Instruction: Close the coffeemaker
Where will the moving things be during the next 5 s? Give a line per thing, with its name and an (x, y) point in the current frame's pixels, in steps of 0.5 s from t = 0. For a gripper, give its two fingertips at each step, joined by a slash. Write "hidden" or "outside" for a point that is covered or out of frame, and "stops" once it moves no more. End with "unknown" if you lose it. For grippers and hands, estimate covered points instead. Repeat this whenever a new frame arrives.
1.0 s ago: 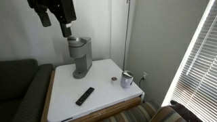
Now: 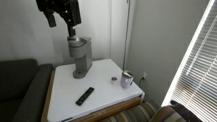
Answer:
gripper: (73, 36)/(54, 28) (83, 33)/(66, 27) (84, 32)/(68, 27) (89, 31)/(75, 28) (91, 31)/(77, 28) (83, 25)/(69, 24) (79, 30)/(73, 29) (73, 33)/(73, 33) (73, 33)/(73, 33) (73, 38)/(73, 38) (73, 40)/(73, 40)

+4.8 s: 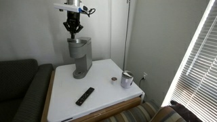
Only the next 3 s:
gripper: (73, 39)/(73, 39) (73, 44)/(73, 44) (73, 43)/(73, 43) (72, 39)/(72, 39) (66, 37)/(66, 37) (69, 31)/(61, 30) (72, 28)/(57, 25)

